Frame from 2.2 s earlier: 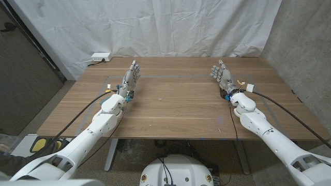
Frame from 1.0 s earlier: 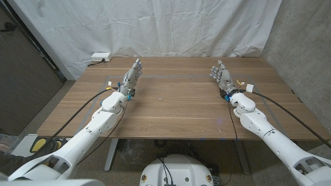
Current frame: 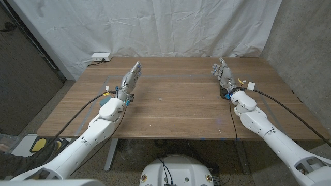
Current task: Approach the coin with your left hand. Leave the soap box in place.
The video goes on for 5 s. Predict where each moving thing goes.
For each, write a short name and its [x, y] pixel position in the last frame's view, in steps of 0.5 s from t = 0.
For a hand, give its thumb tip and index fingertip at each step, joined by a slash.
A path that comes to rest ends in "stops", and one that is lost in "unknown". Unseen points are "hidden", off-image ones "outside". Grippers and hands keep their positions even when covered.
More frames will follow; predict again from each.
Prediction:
left robot hand: [138, 62]/[140, 64] [137, 65]/[139, 66] [138, 67]/[139, 68] [138, 68]/[139, 68] [139, 67]/[139, 65] [143, 66]/[142, 62] [147, 66]/[144, 62] [150, 67]/[146, 61] [153, 69]/[146, 61] [154, 70]/[146, 62] [155, 70]/[146, 62]

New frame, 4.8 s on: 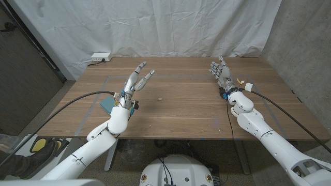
left robot hand: [154, 70]/[146, 62] [155, 71]/[146, 63] [157, 71]/[149, 63] [158, 72]/[151, 64] [159, 73]/[151, 64] [160, 73]/[153, 64] [163, 75]/[156, 64] [164, 77]/[158, 66] [165, 80]/[159, 68] [166, 83]/[160, 70] [167, 85]/[161, 72]

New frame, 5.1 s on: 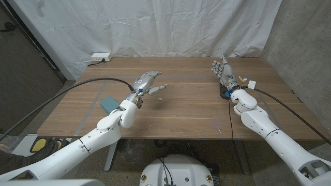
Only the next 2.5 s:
left robot hand: [168, 85]/[161, 73] [169, 88]/[163, 75] [170, 90]/[164, 78] [170, 92]/[165, 80] [169, 93]/[164, 82] [169, 94]/[163, 83]

